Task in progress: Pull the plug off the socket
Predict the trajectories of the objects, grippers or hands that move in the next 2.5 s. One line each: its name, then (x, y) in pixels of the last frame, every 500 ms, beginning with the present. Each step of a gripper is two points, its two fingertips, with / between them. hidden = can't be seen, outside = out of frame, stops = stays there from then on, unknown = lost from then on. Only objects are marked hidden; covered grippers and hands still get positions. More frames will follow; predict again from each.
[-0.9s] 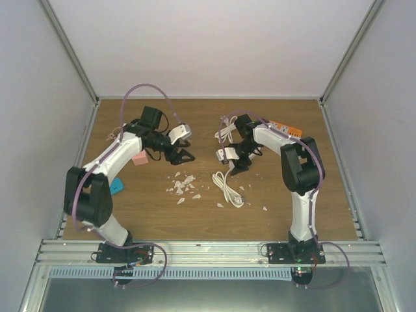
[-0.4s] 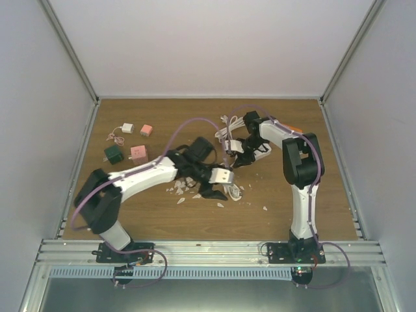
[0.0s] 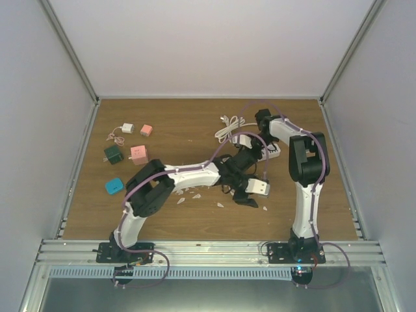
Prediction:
white power strip with cord: (263, 153) (271, 154) (285, 155) (289, 155) stops
robot's left gripper: (260, 193)/(256, 206) (236, 177)/(236, 189) (225, 159)/(227, 171) (203, 133)/(211, 150) (150, 98)/(166, 110) (108, 129)/(128, 134)
robot's right gripper: (241, 163)/(240, 154) (251, 162)/(250, 152) (259, 160)/(260, 151) (267, 150)/(273, 136) (271, 122)/(284, 101) (271, 133)/(291, 117)

